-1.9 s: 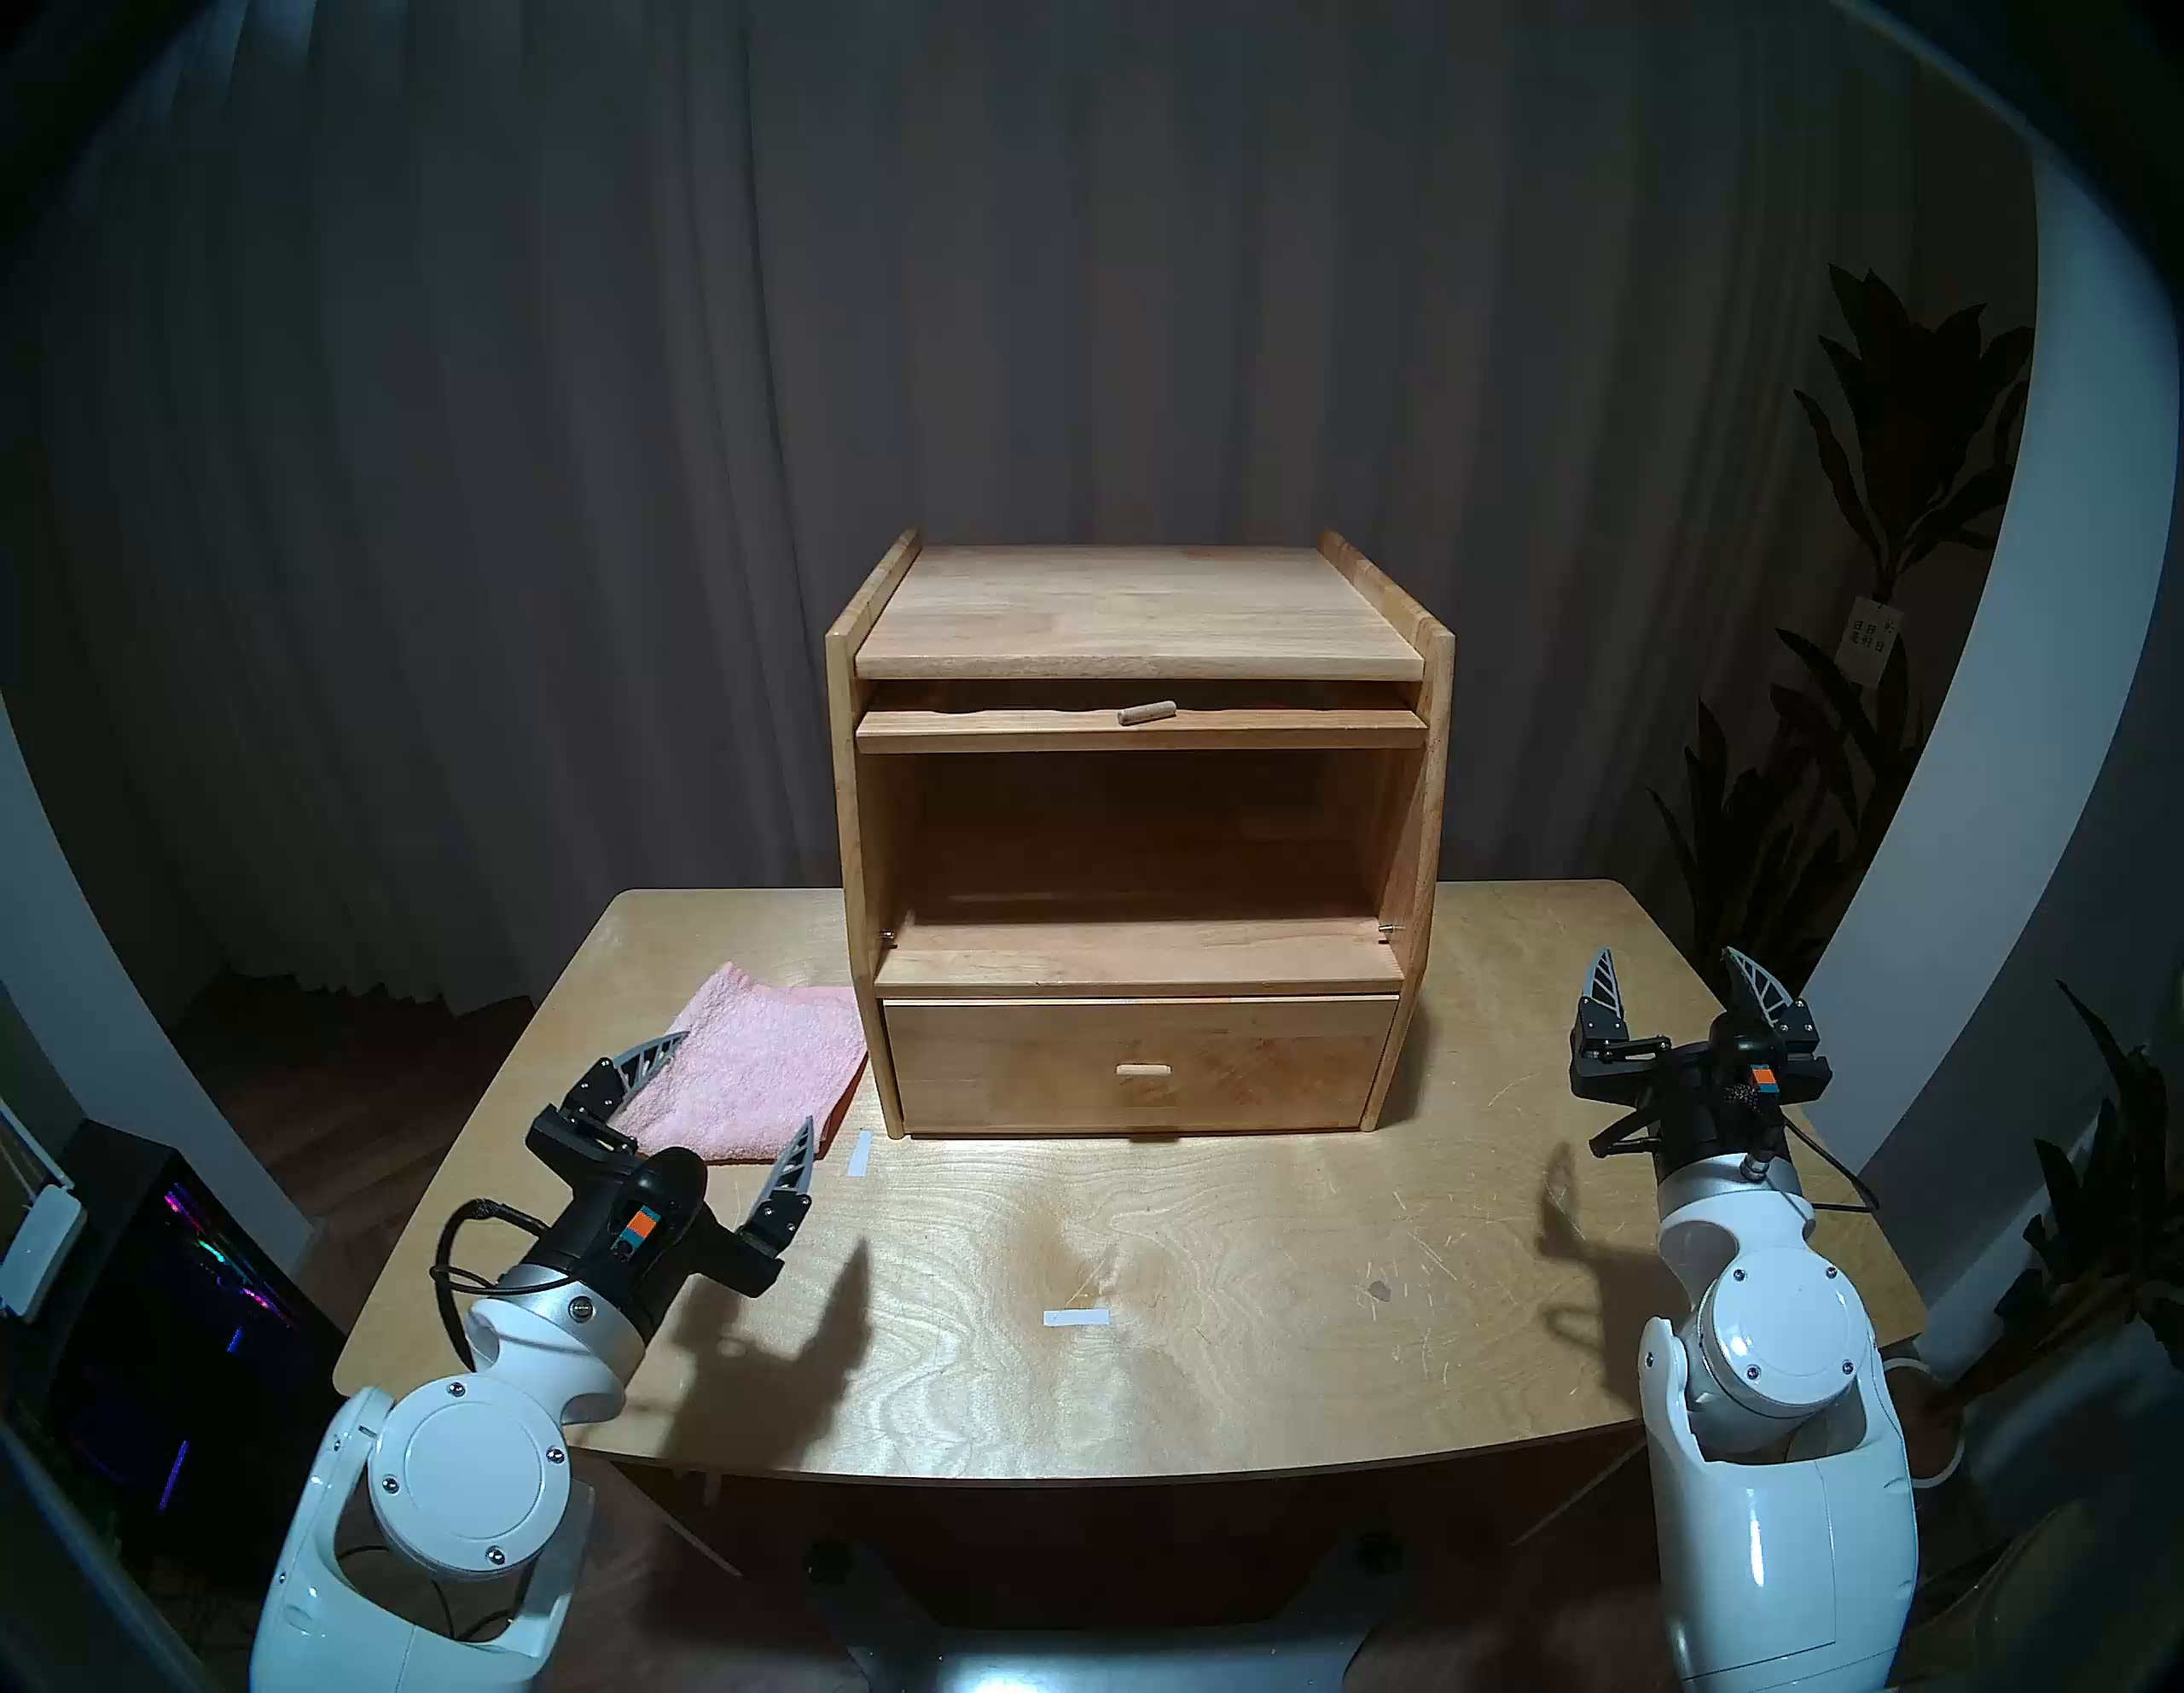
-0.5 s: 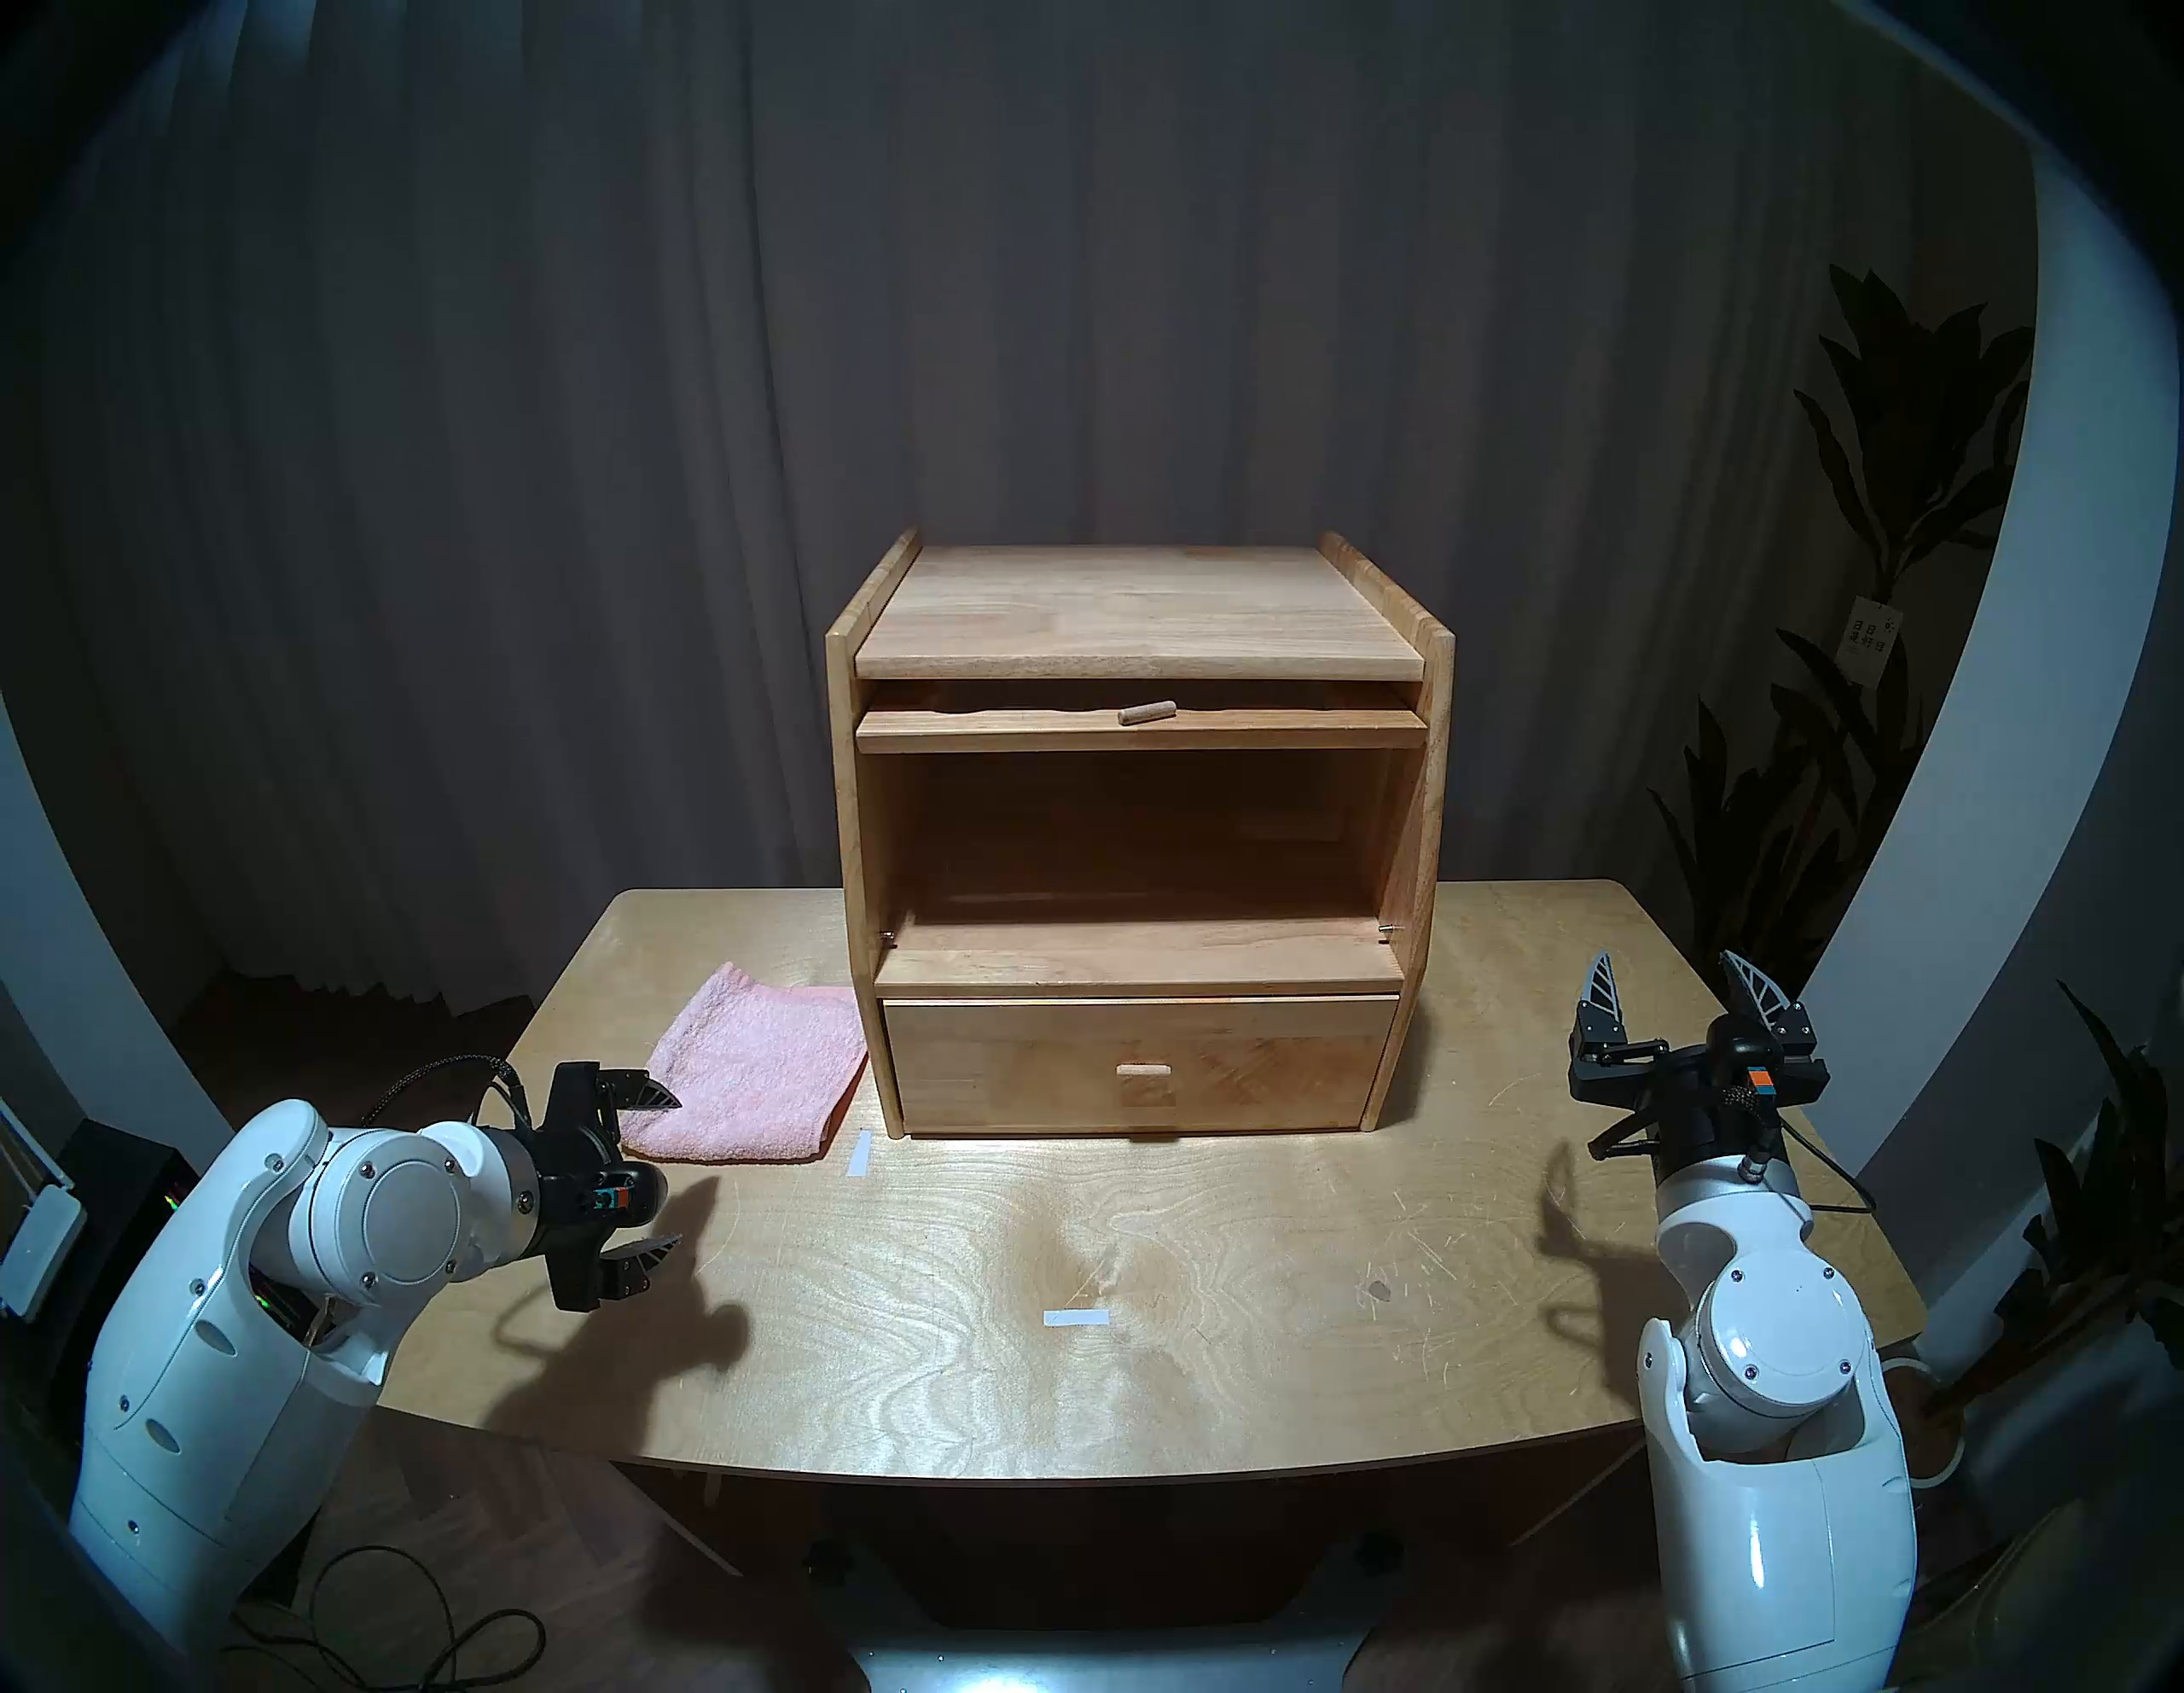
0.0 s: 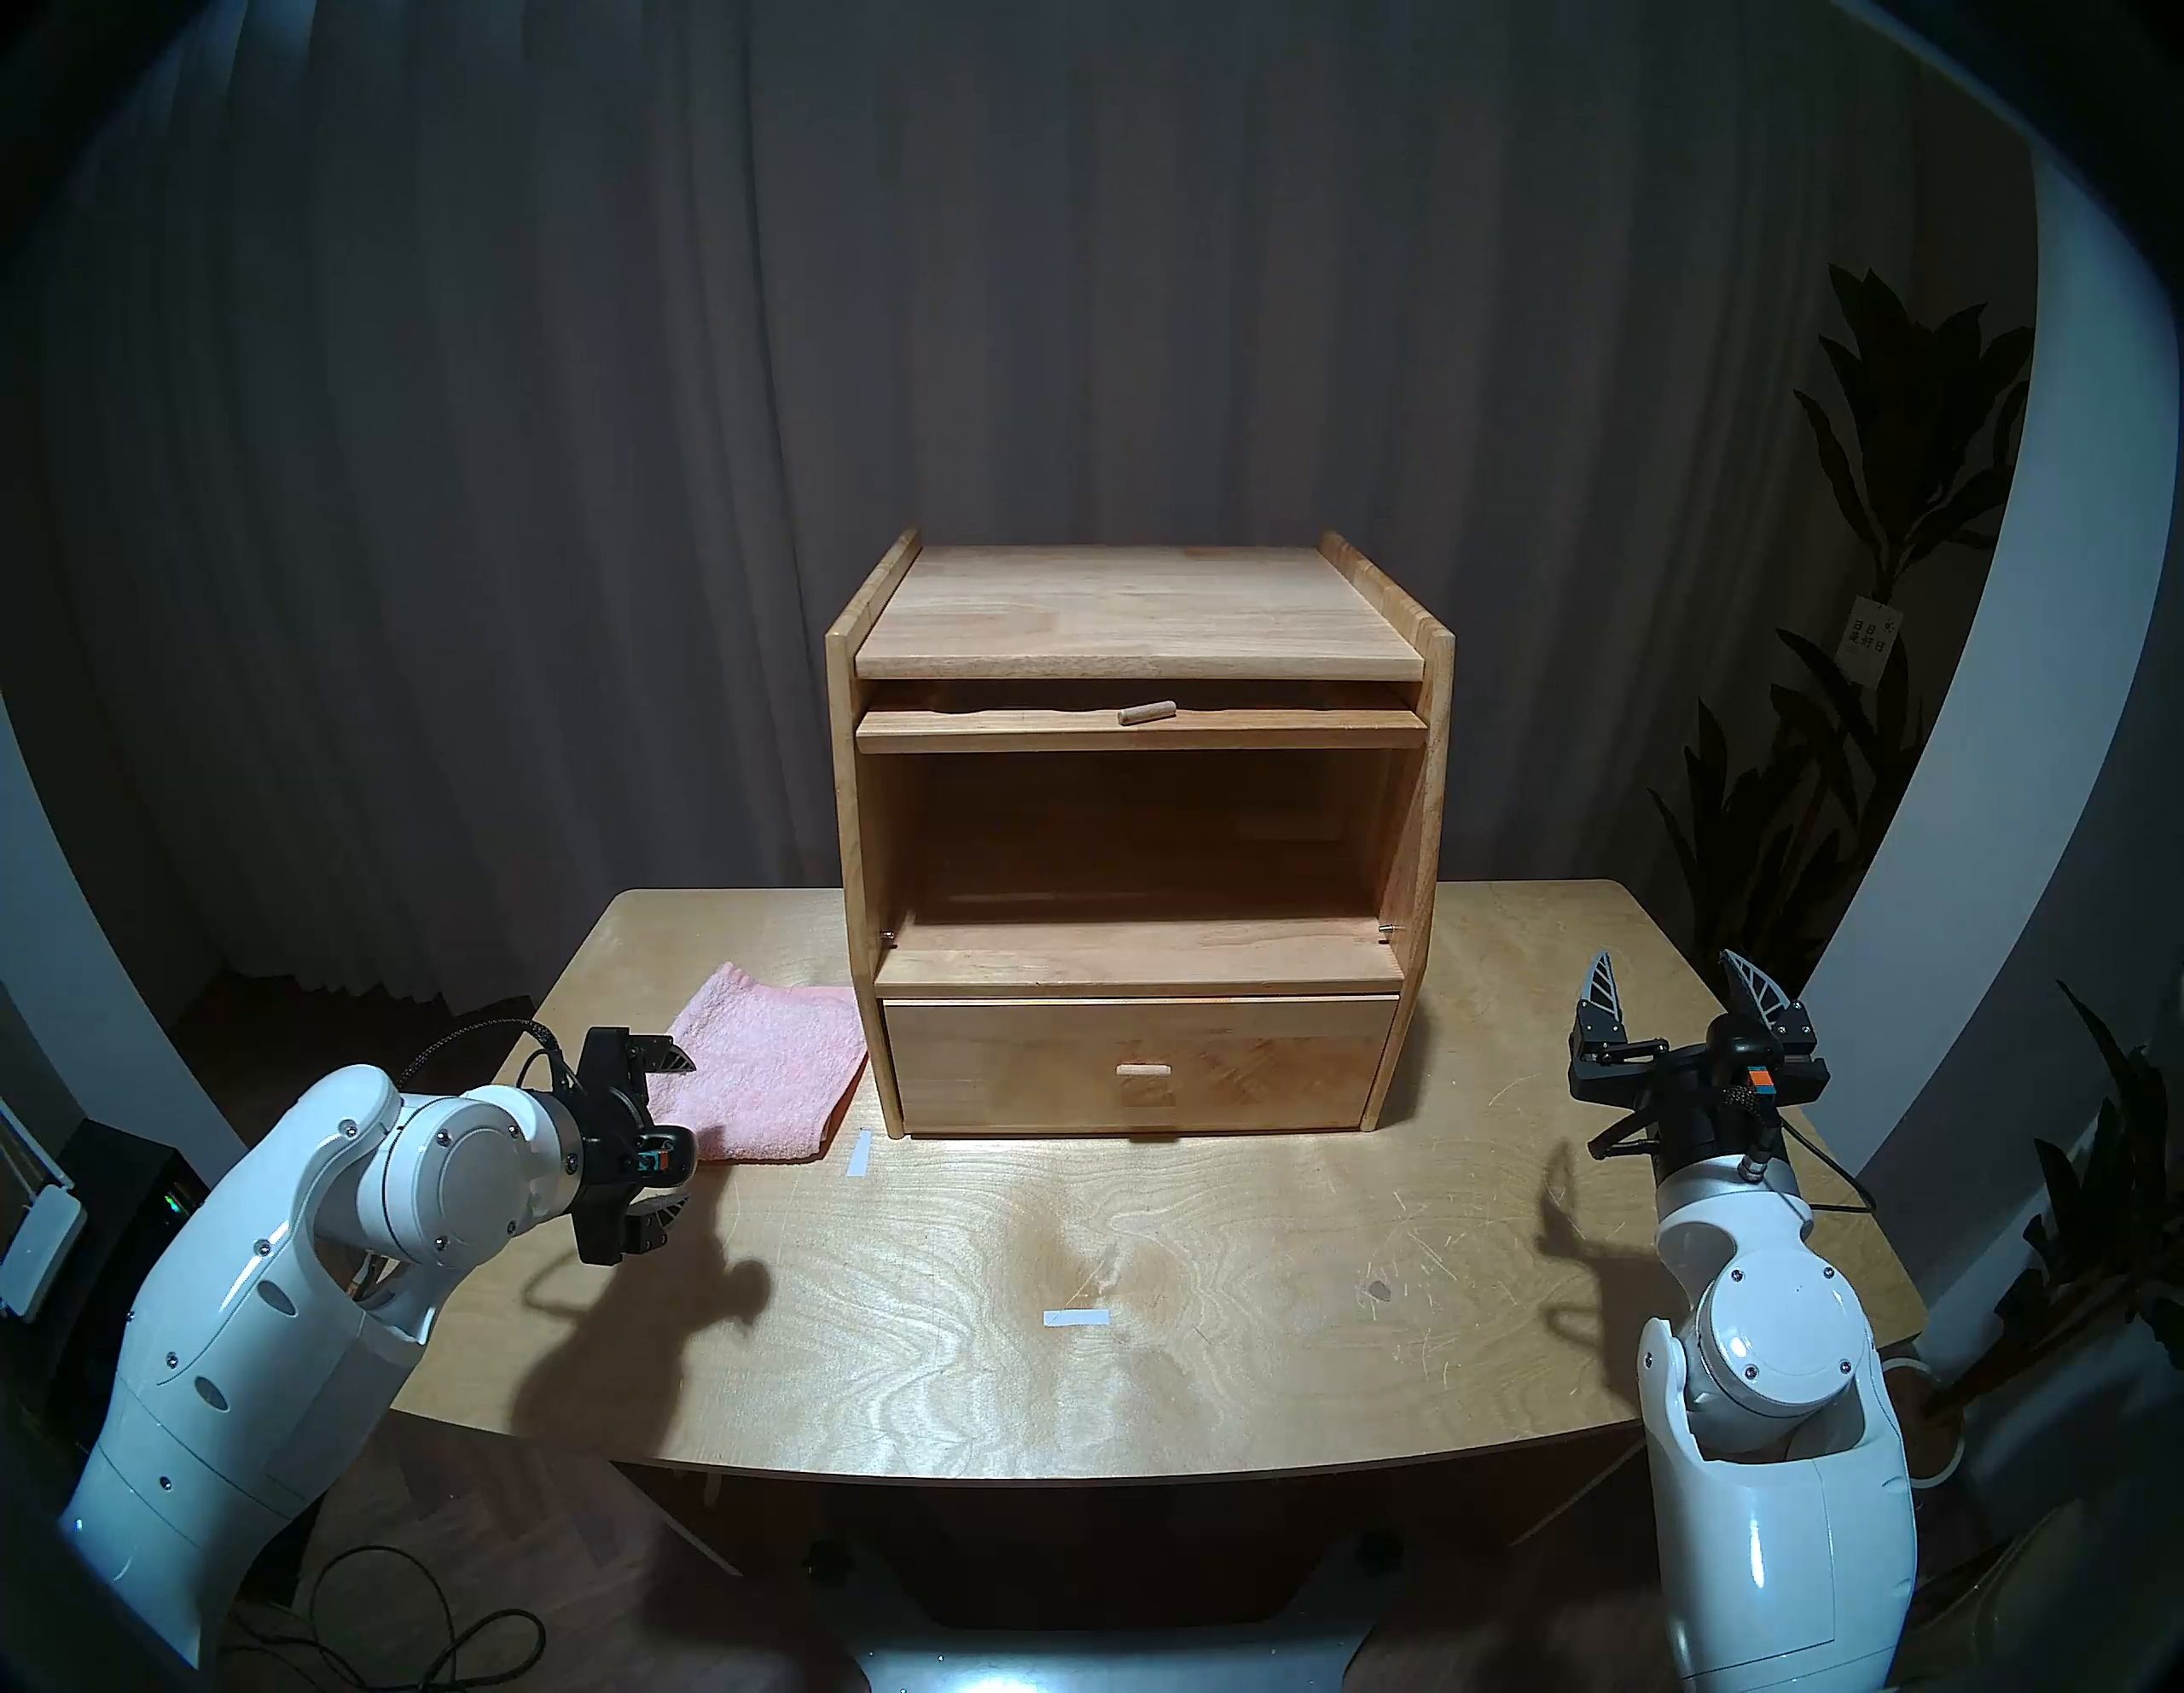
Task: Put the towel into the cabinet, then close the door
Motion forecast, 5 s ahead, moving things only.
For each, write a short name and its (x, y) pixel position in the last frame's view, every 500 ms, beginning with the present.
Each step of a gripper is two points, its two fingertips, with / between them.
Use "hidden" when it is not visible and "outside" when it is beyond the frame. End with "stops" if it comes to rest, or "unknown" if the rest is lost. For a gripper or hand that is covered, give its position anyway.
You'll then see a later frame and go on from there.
pink towel: (744, 1065) (744, 1065) (751, 1065) (775, 1048) (751, 1000) (687, 864) (680, 801) (759, 848) (838, 896) (933, 915) (1038, 915)
robot's left gripper: (690, 1078)/(687, 1184) (685, 1094)/(675, 1188) (698, 1128)/(697, 1132) (725, 1075)/(725, 1078) (693, 969)/(693, 972) (598, 817)/(600, 820) (556, 706)/(560, 709) (670, 787)/(674, 790) (752, 844)/(756, 847) (827, 842)/(831, 845) (971, 844)/(975, 847)

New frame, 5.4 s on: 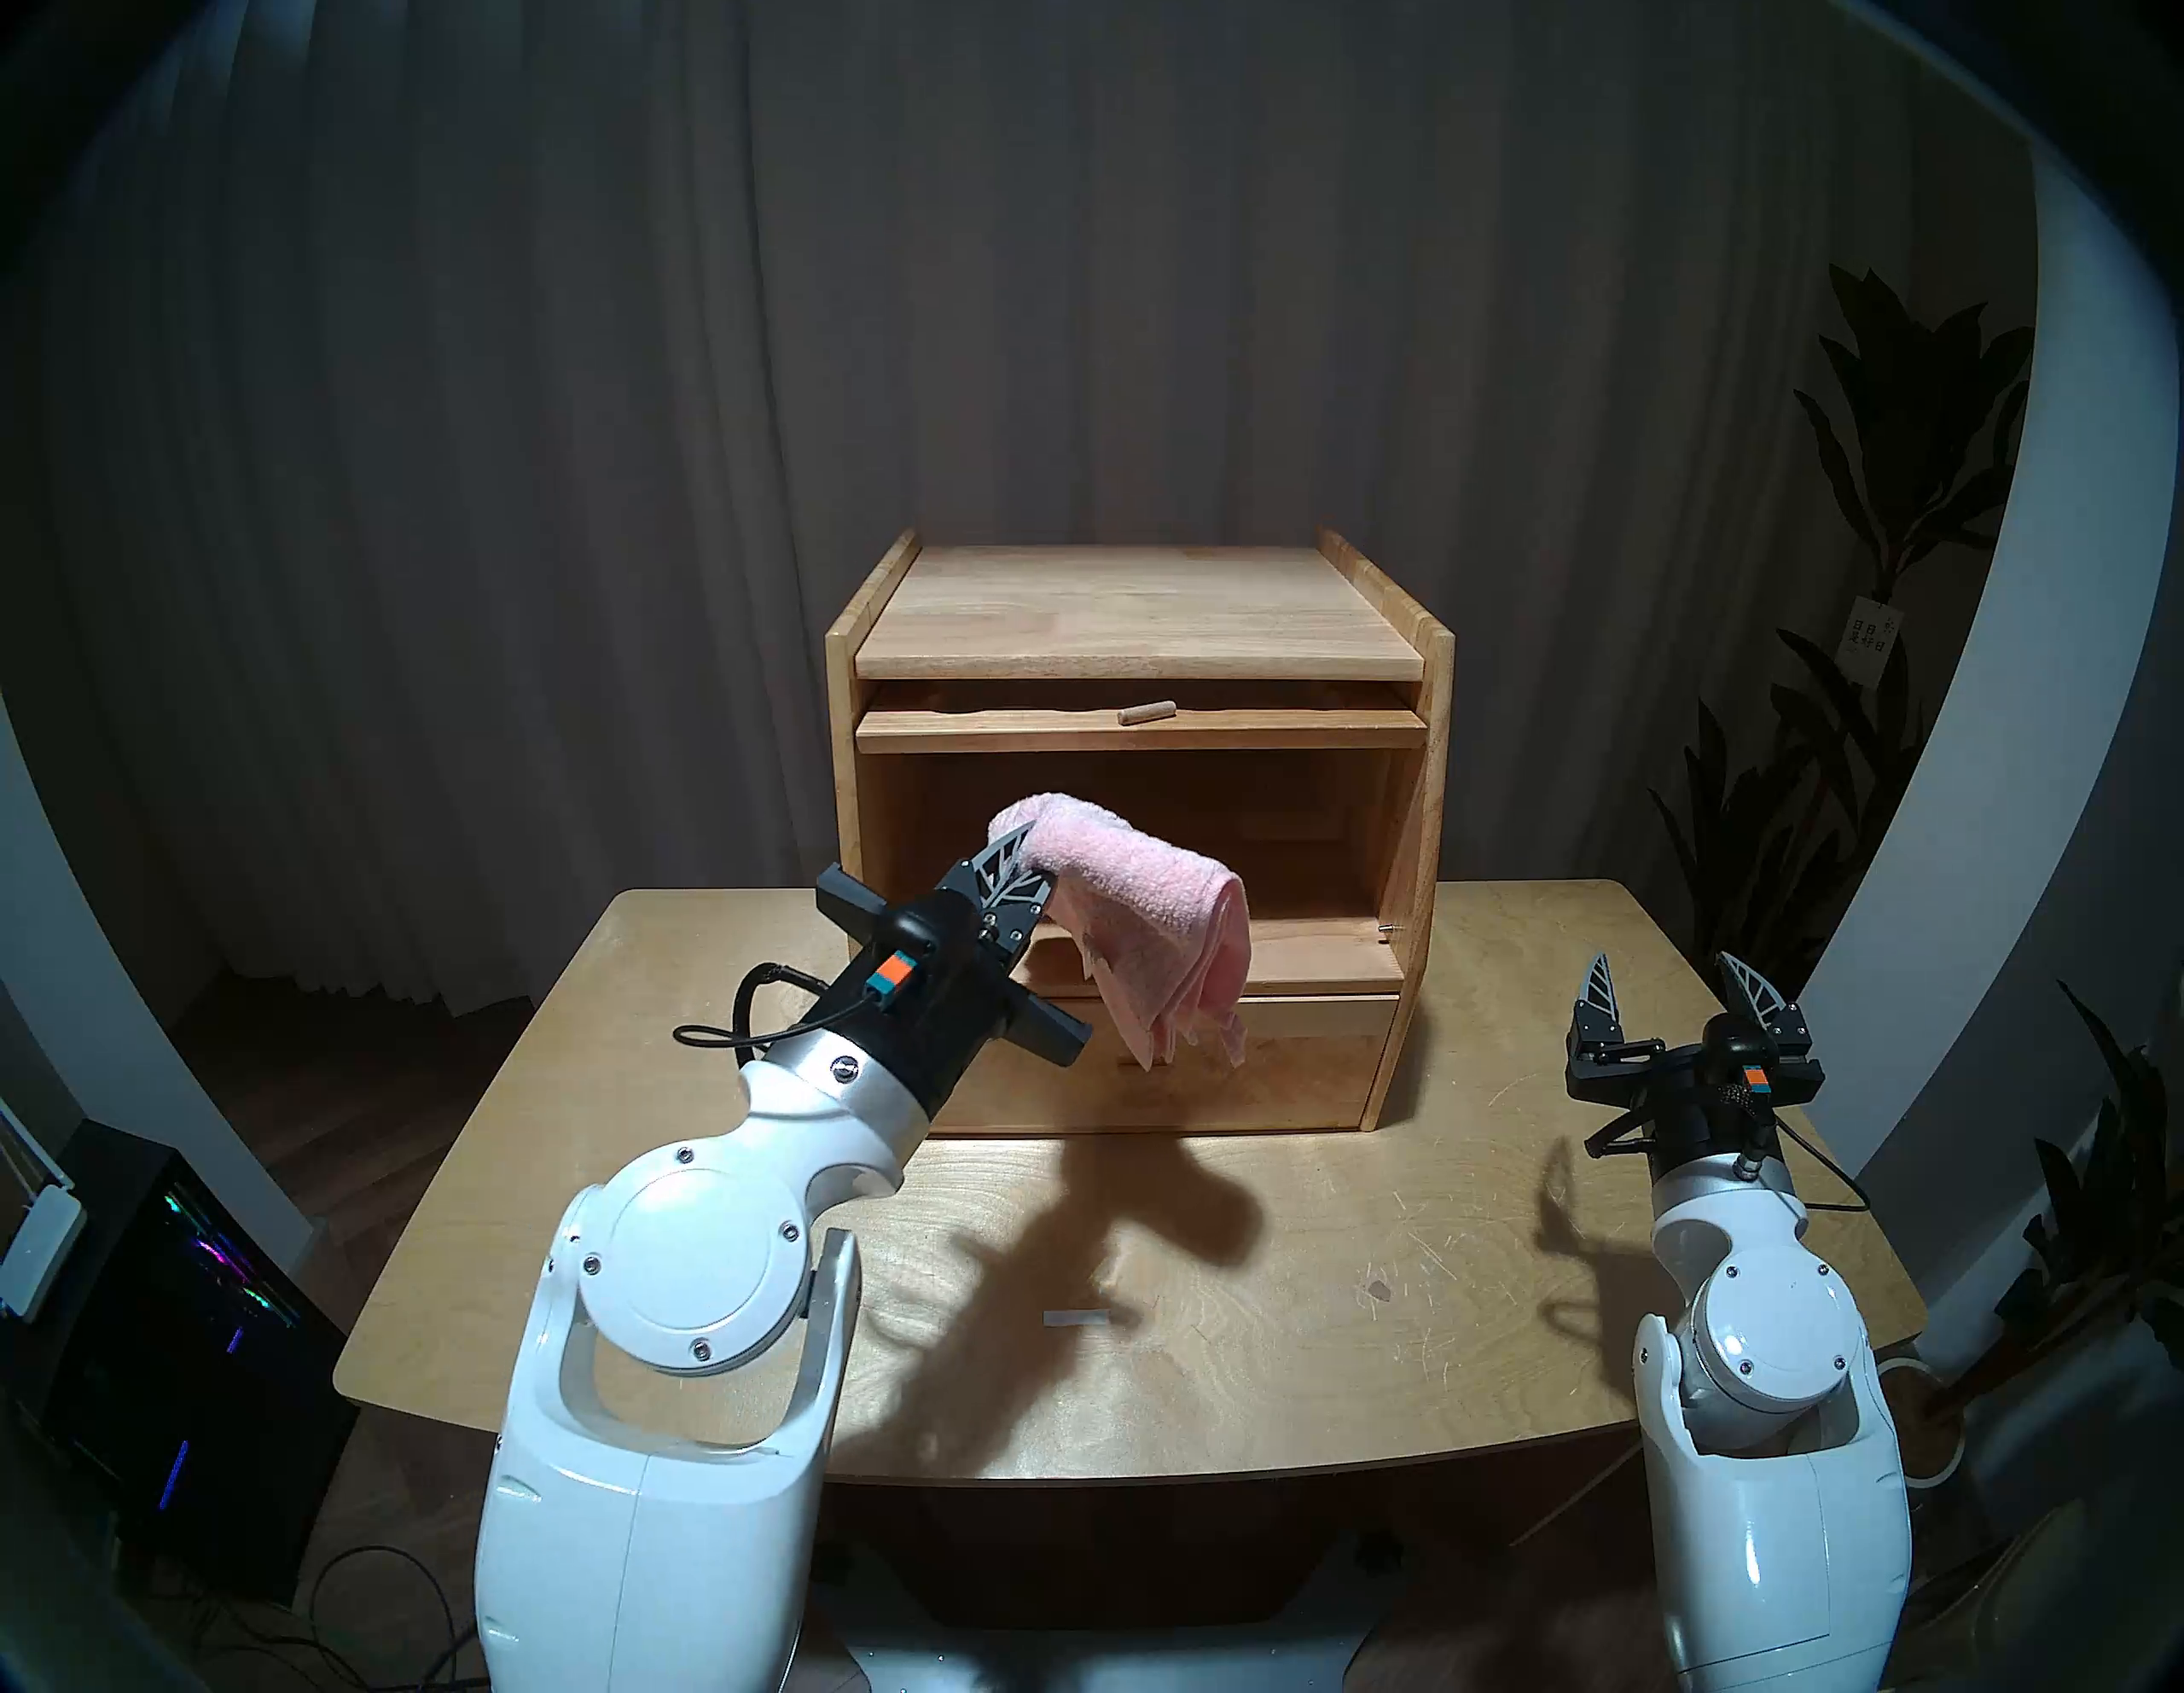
pink towel: (1130, 915) (1133, 871) (1118, 876) (1118, 860) (1116, 837) (1121, 817) (1129, 813) (1135, 815) (1146, 813) stops
robot's left gripper: (1051, 837)/(1054, 839) (1064, 782)/(1068, 783) (1069, 839)/(1072, 840) (1087, 840)/(1090, 841) (1074, 807)/(1077, 807) (1089, 792)/(1092, 793) (1094, 776)/(1097, 777) (1110, 795)/(1113, 795) (1101, 789)/(1103, 789) (1122, 762)/(1125, 762) (1116, 784)/(1119, 784)

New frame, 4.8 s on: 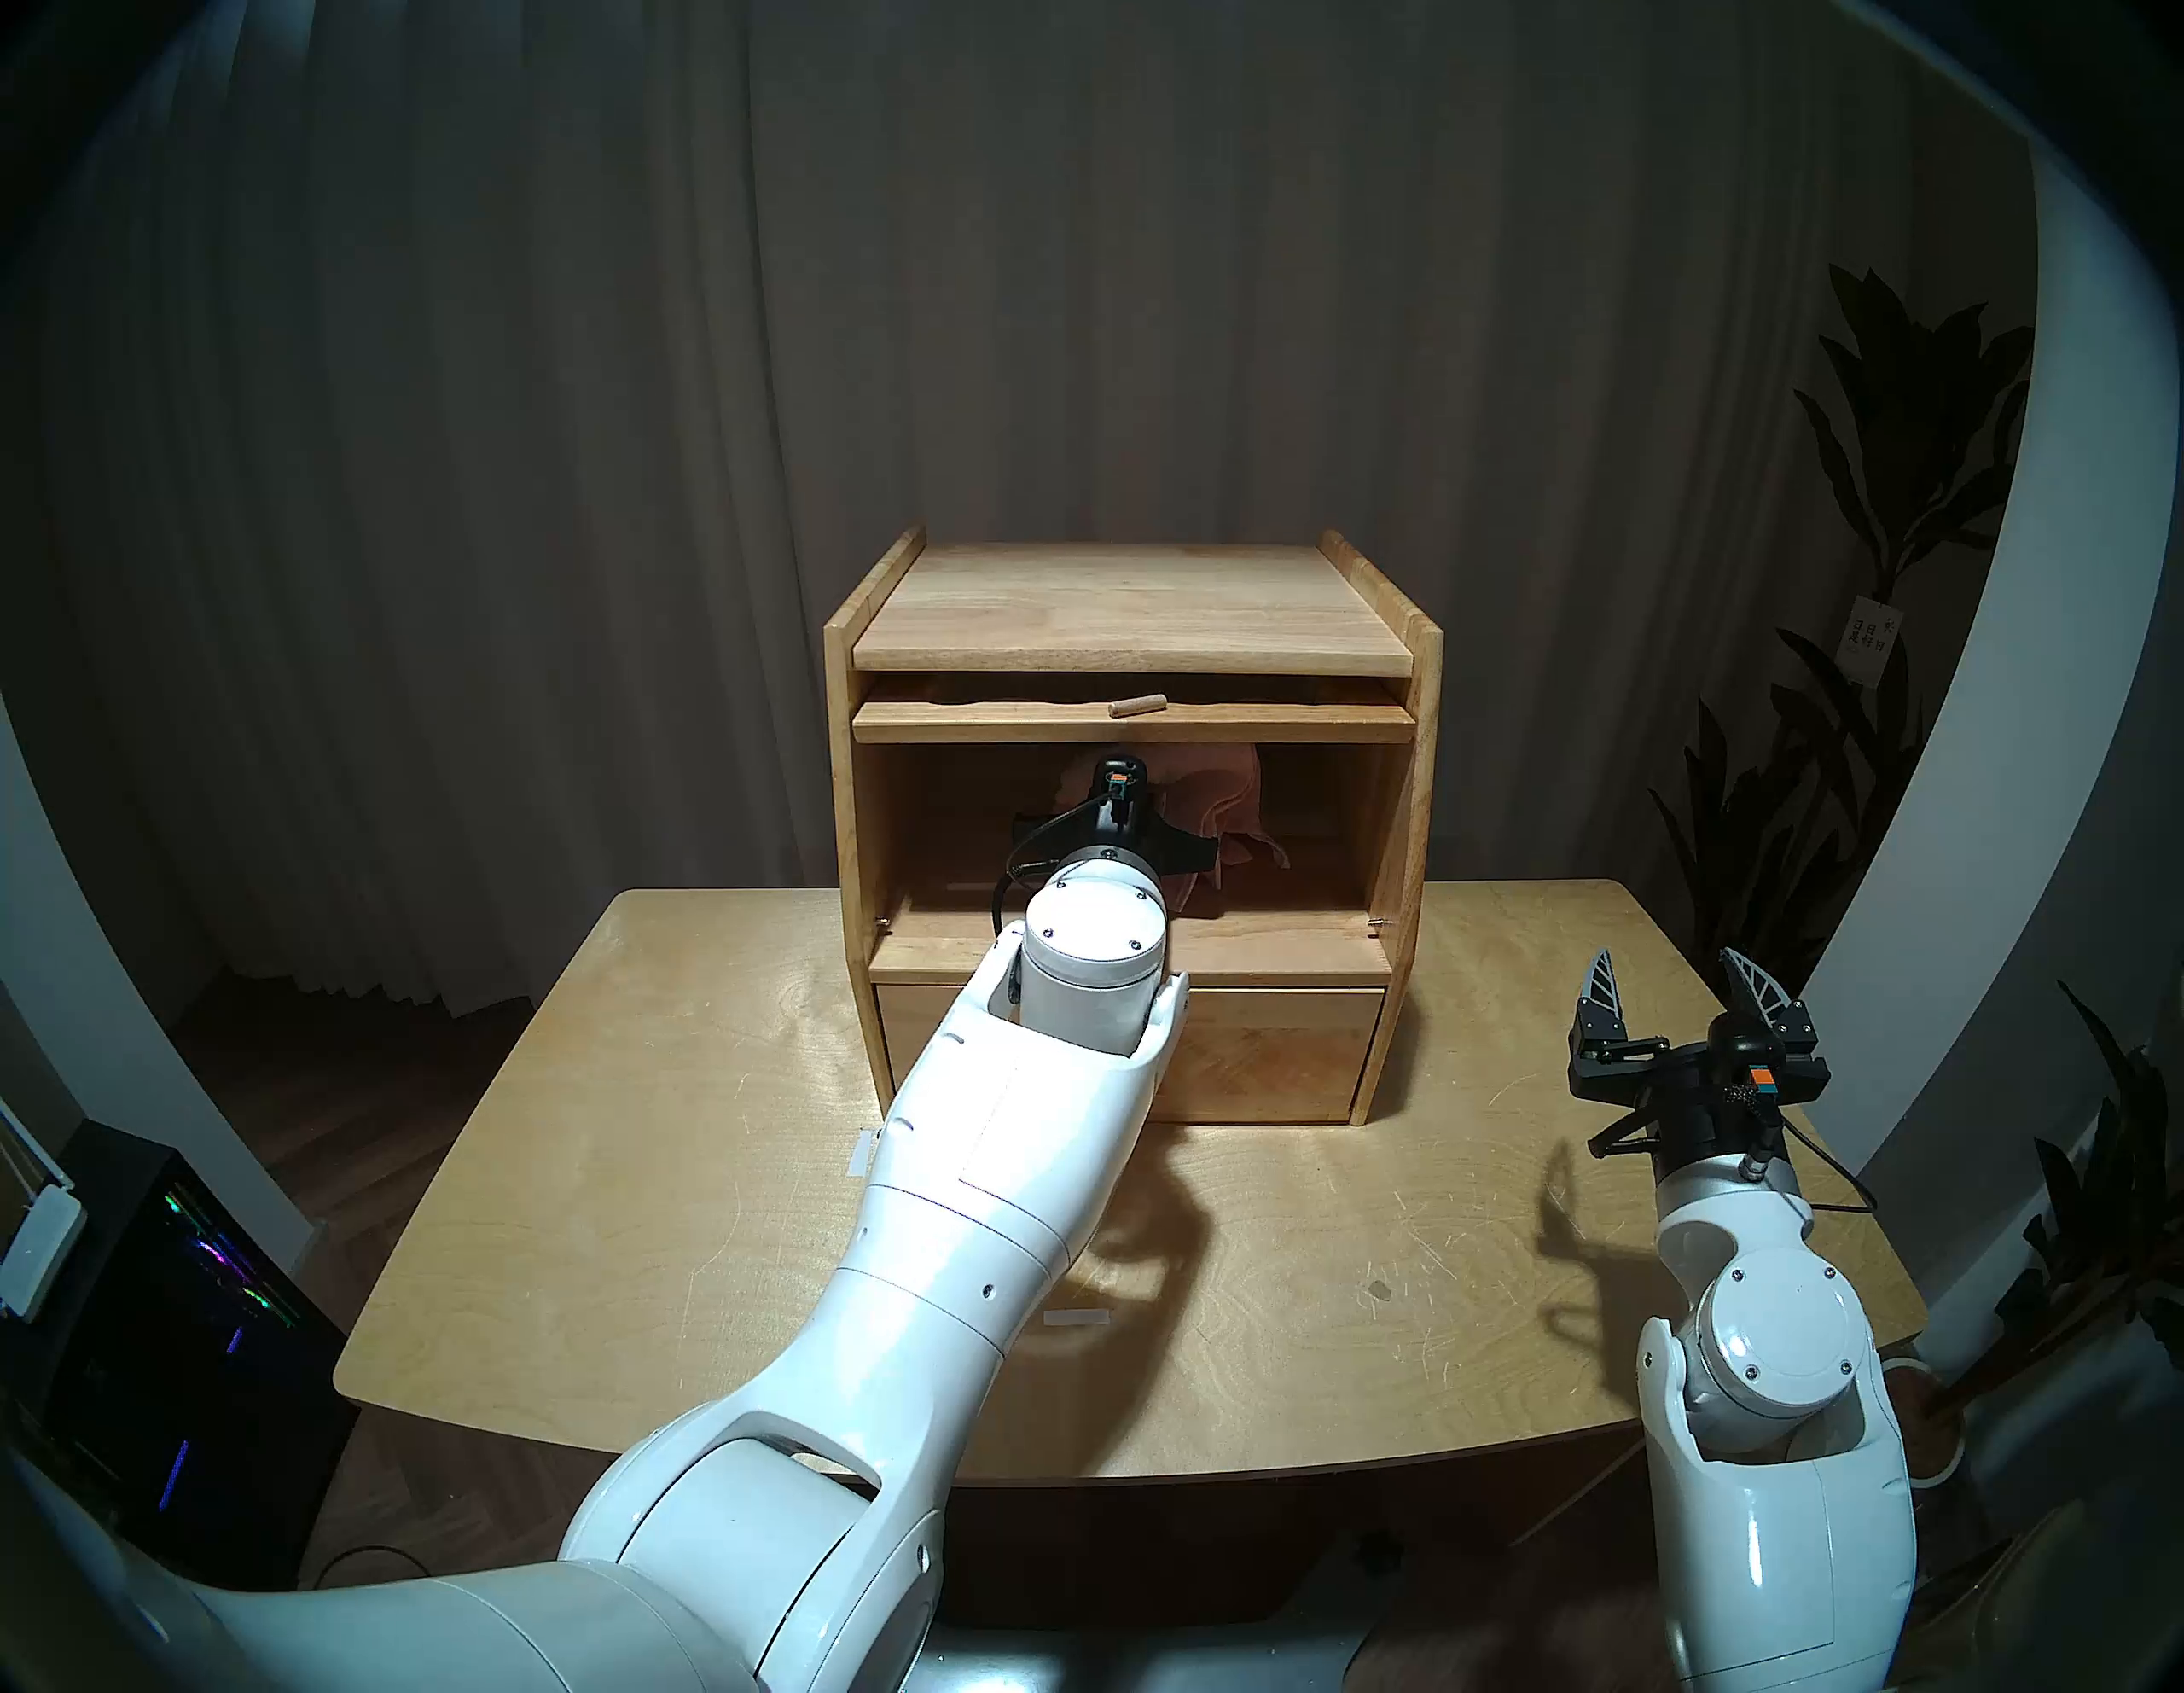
robot's left gripper: (1126, 780)/(1129, 781) (1112, 782)/(1116, 782) (1097, 775)/(1192, 785) (1100, 844)/(1198, 859) (971, 866)/(1073, 884) (880, 863)/(987, 894) (825, 798)/(937, 851) (855, 752)/(954, 836) (906, 761)/(955, 863) (950, 755)/(971, 872) (933, 739)/(974, 859)

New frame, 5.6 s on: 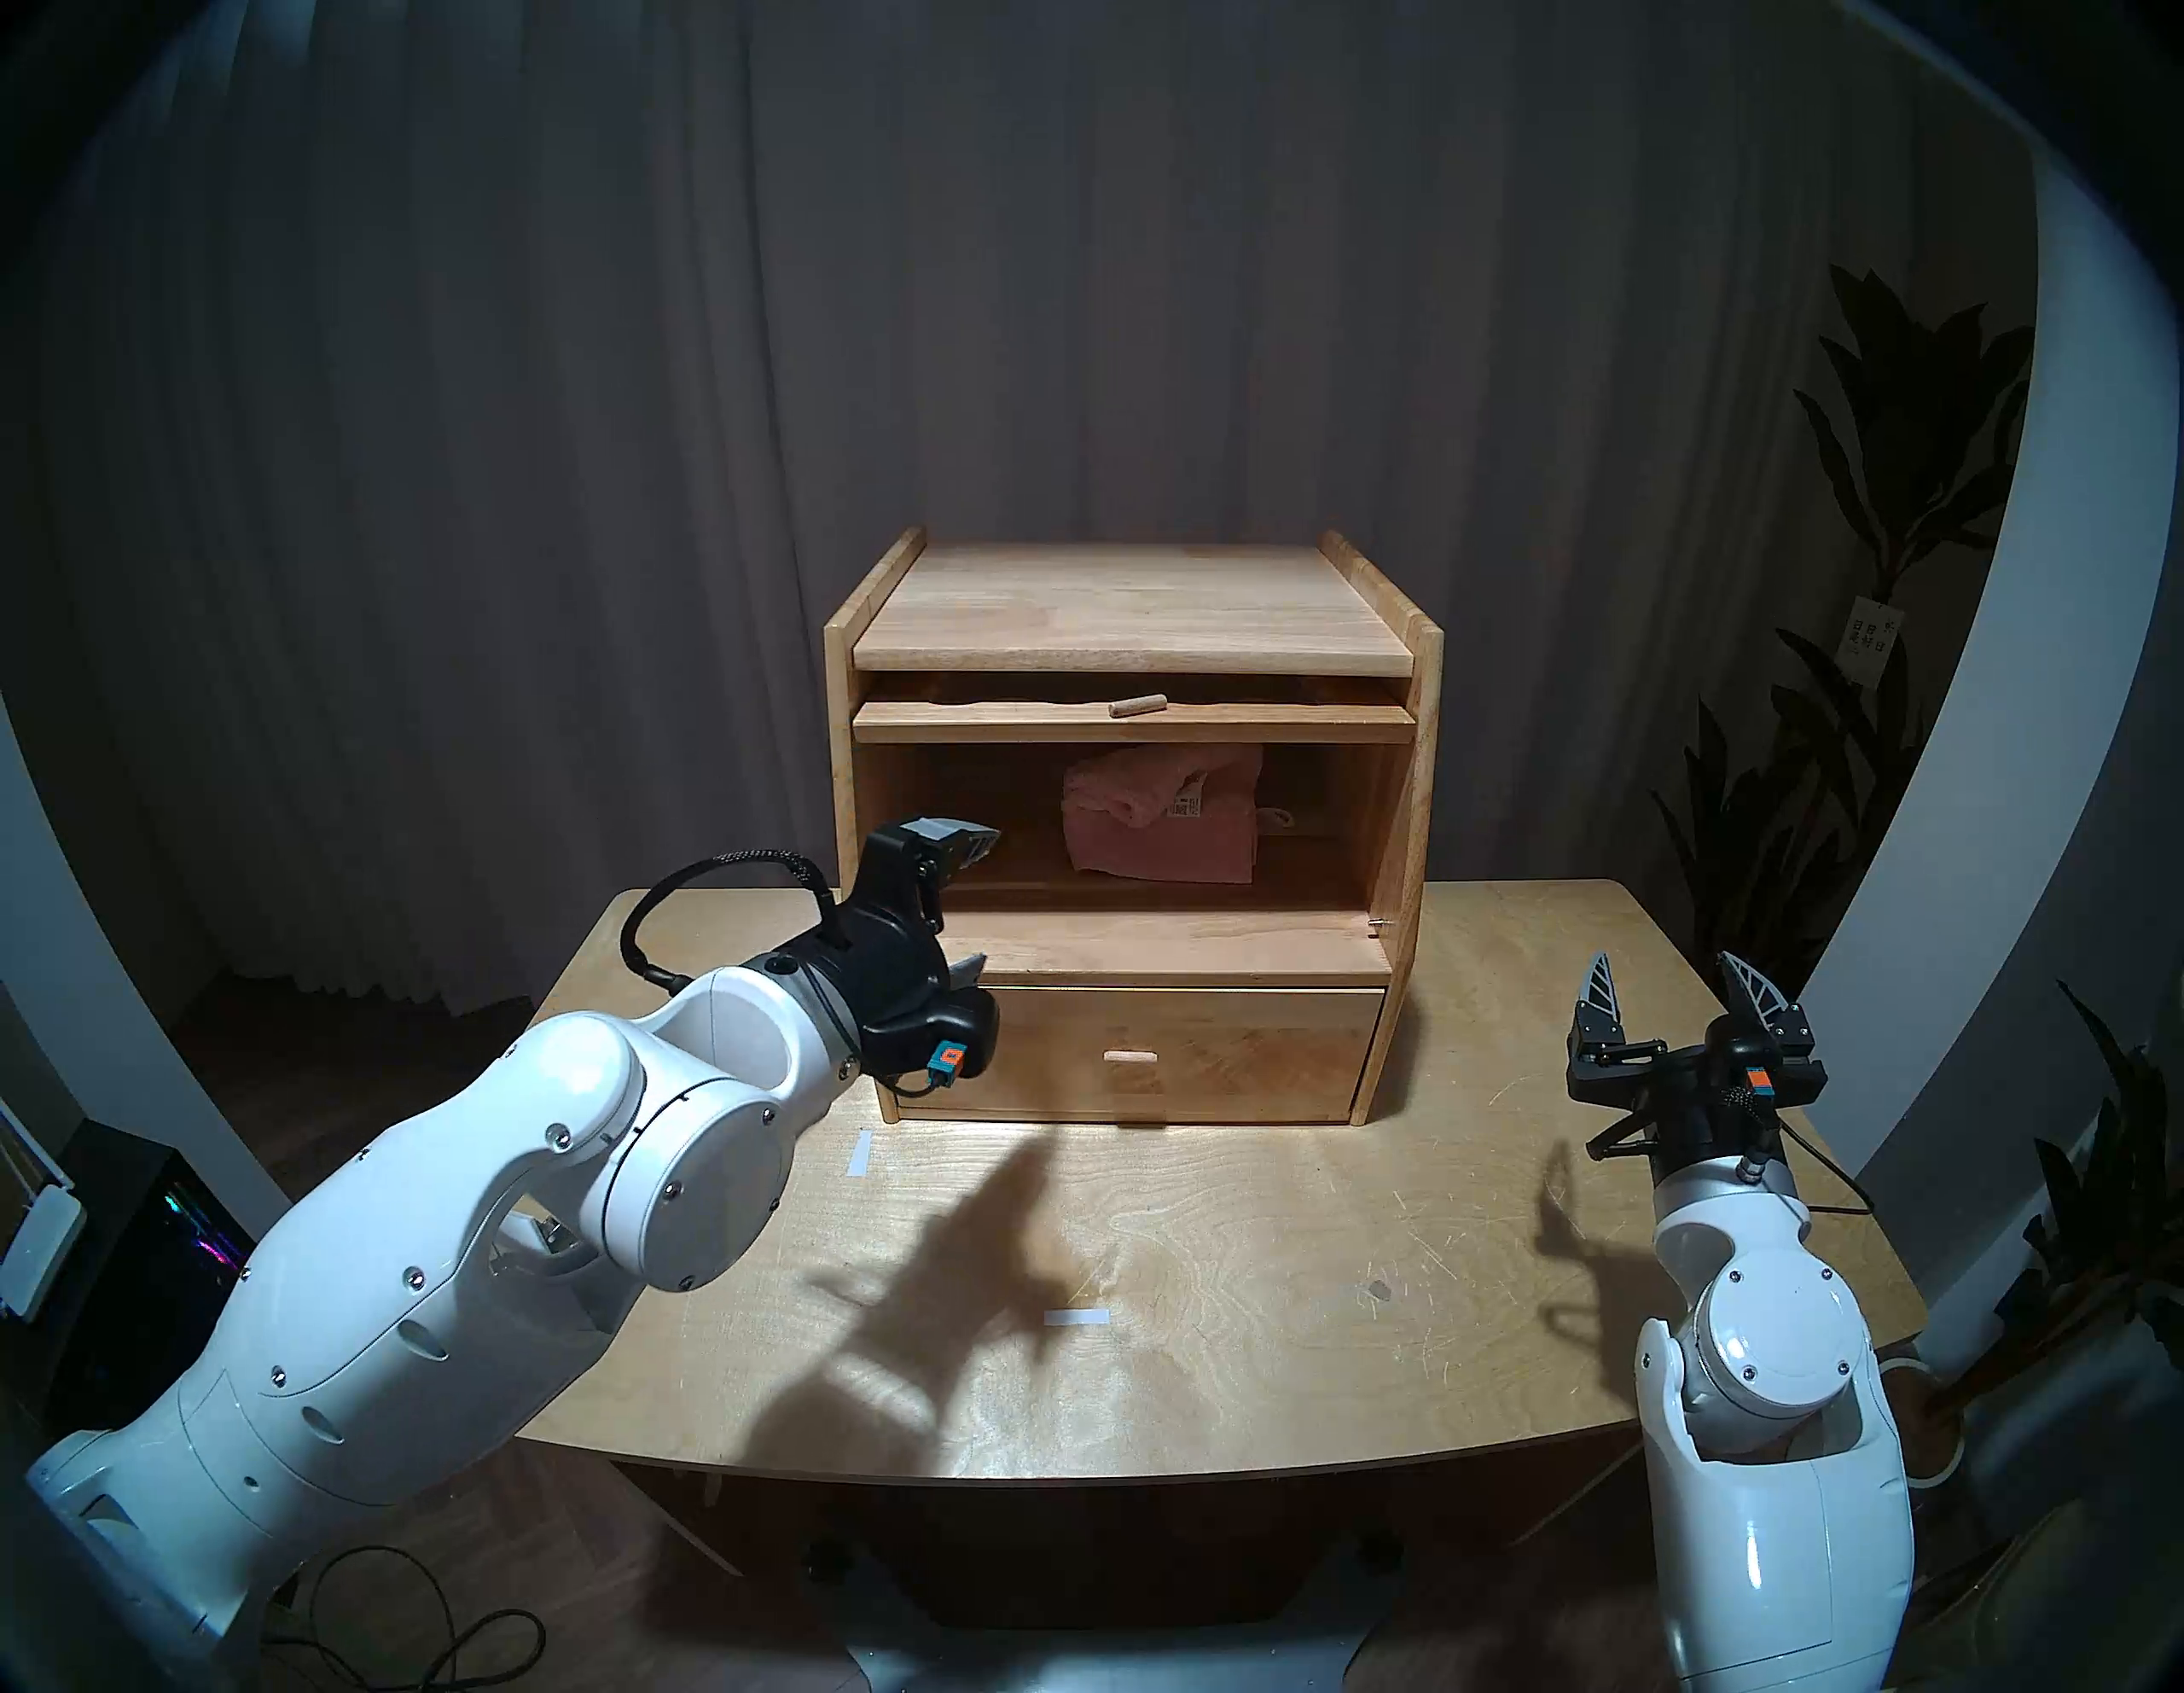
robot's left gripper: (1000, 847)/(988, 951) (949, 698)/(990, 824) (752, 534)/(847, 654) (567, 698)/(670, 774) (470, 853)/(575, 900) (488, 902)/(594, 924) (563, 870)/(659, 877) (632, 855)/(712, 877) (622, 853)/(692, 904) (614, 838)/(684, 914) (615, 829)/(685, 913)
robot's right gripper: (1714, 960)/(1599, 958) (1713, 961)/(1599, 960) (1698, 959)/(1585, 958) (1612, 818)/(1487, 830) (1537, 701)/(1398, 748) (1468, 696)/(1349, 784) (1407, 737)/(1332, 839) (1322, 731)/(1284, 837) (1287, 699)/(1264, 799) (1250, 672)/(1230, 764) (1247, 679)/(1227, 767)

